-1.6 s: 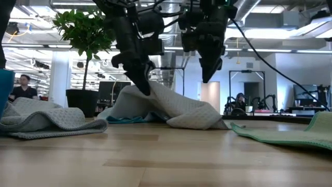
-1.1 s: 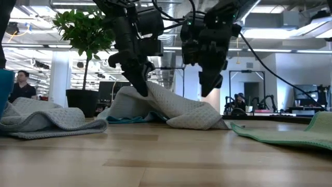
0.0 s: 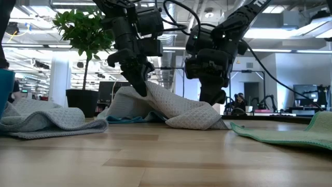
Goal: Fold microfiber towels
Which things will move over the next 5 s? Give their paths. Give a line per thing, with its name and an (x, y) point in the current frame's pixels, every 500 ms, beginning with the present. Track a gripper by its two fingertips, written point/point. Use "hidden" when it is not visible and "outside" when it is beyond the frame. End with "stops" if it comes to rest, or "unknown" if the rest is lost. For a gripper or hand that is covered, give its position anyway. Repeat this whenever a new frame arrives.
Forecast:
gray waffle-weave towel: (165, 107) (166, 106) (168, 105) (174, 98) (187, 87) (194, 92) (197, 102) (199, 109) (199, 111) (184, 117) (184, 119)
robot's left gripper: (146, 96)/(146, 96) (146, 96)/(146, 96) (144, 97)/(144, 97) (151, 86)/(151, 86) (162, 66)/(162, 66) (166, 75)/(166, 75) (162, 99)/(162, 99) (155, 111)/(155, 111) (152, 112)/(151, 112) (143, 113)/(140, 112) (142, 96)/(139, 93)
robot's right gripper: (200, 109)/(201, 113) (205, 122)/(205, 126) (204, 109)/(204, 109) (219, 77)/(219, 77) (228, 61)/(228, 61) (237, 64)/(237, 64) (247, 86)/(247, 86) (255, 96)/(255, 96) (260, 96)/(259, 97) (264, 95)/(262, 98) (268, 92)/(265, 98)

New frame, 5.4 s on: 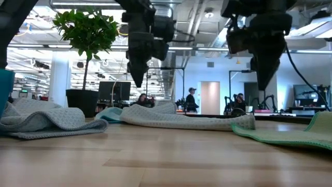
gray waffle-weave towel: (184, 119) (184, 119) (184, 119) (184, 119) (176, 116) (169, 114) (168, 113) (172, 114) (176, 115) (179, 116) (180, 117)
robot's left gripper: (138, 88)/(139, 84) (122, 103)/(126, 99) (121, 114)/(125, 111) (127, 116)/(130, 113) (132, 102)/(132, 102) (134, 82)/(134, 82) (149, 77)/(149, 77) (161, 86)/(161, 86) (169, 86)/(169, 86) (167, 96)/(166, 96) (166, 95)/(162, 94)
robot's right gripper: (262, 84)/(261, 90) (246, 64)/(247, 73) (243, 62)/(244, 72) (243, 62)/(244, 72) (242, 64)/(243, 72) (240, 65)/(241, 73) (237, 67)/(239, 73) (233, 68)/(236, 73) (232, 67)/(235, 72) (229, 65)/(232, 71) (228, 65)/(232, 71)

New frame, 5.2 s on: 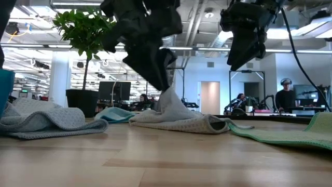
gray waffle-weave towel: (180, 117) (180, 117) (180, 117) (180, 117) (181, 118) (183, 118) (184, 118) (184, 119) (186, 119) (188, 119) (191, 119)
robot's left gripper: (168, 91)/(162, 90) (167, 84)/(163, 86) (153, 102)/(149, 103) (165, 102)/(163, 103) (186, 99)/(185, 100) (198, 84)/(197, 84) (168, 97)/(166, 98) (172, 110)/(170, 112) (172, 116)/(170, 120) (193, 106)/(191, 108) (207, 91)/(206, 91)

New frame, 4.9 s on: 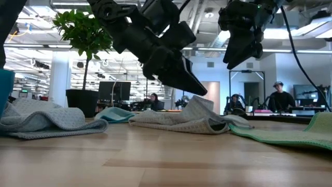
gray waffle-weave towel: (191, 118) (191, 119) (191, 119) (188, 119) (185, 119) (169, 118) (102, 95) (41, 69) (13, 90) (4, 75) (3, 68)
robot's left gripper: (208, 92)/(207, 93) (179, 92)/(175, 93) (164, 109)/(155, 112) (169, 122)/(161, 127) (162, 137)/(157, 141) (137, 125)/(137, 125) (88, 73)/(88, 73) (3, 15)/(3, 15) outside outside outside
robot's right gripper: (224, 63)/(228, 69) (224, 63)/(228, 69) (224, 63)/(227, 69) (222, 61)/(226, 68) (223, 62)/(226, 68) (223, 62)/(227, 68) (221, 60)/(225, 67) (216, 57)/(221, 64) (214, 54)/(218, 63) (206, 3)/(202, 24) outside

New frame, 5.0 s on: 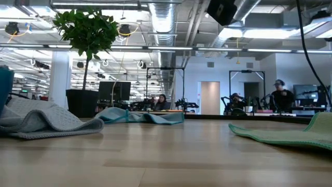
light blue towel with teal trim: (140, 117) (140, 117) (140, 117) (140, 117) (140, 117) (140, 117) (142, 116) (151, 114) (160, 111) (166, 109) (167, 108)
robot's left gripper: outside outside outside (48, 5)/outside (62, 16)/(59, 6) (63, 16)/(61, 7) (65, 18)/(63, 9) (103, 61)/(103, 61) (153, 69)/(156, 70) (185, 71)/(188, 72) (192, 87)/(196, 89)
robot's right gripper: outside outside outside (170, 50)/(170, 60) (161, 105)/(163, 106) (167, 126)/(169, 124) (179, 129)/(179, 129) (196, 112)/(196, 112) (202, 83)/(202, 83) stops

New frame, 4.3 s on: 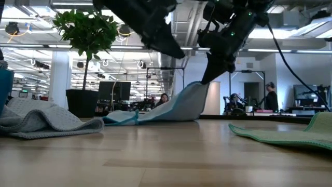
light blue towel with teal trim: (166, 110) (167, 108) (168, 107) (168, 105) (170, 102) (171, 98) (174, 93) (181, 85) (176, 77) (173, 78) (174, 88)
robot's left gripper: (184, 55)/(186, 55) (192, 80)/(196, 81) (185, 94)/(189, 96) (160, 114)/(162, 116) (137, 113)/(137, 115) (126, 115)/(126, 116) (121, 113)/(121, 113) (132, 69)/(132, 69) (139, 38)/(139, 38) (133, 44)/(133, 44) (118, 63)/(118, 63)
robot's right gripper: (202, 84)/(202, 84) (203, 84)/(203, 84) (203, 83)/(203, 83) (201, 71)/(201, 71) (206, 68)/(206, 68) (204, 63)/(204, 63) (205, 51)/(205, 51) (215, 46)/(215, 46) (216, 33)/(216, 33) (230, 39)/(230, 39) (242, 57)/(242, 57)

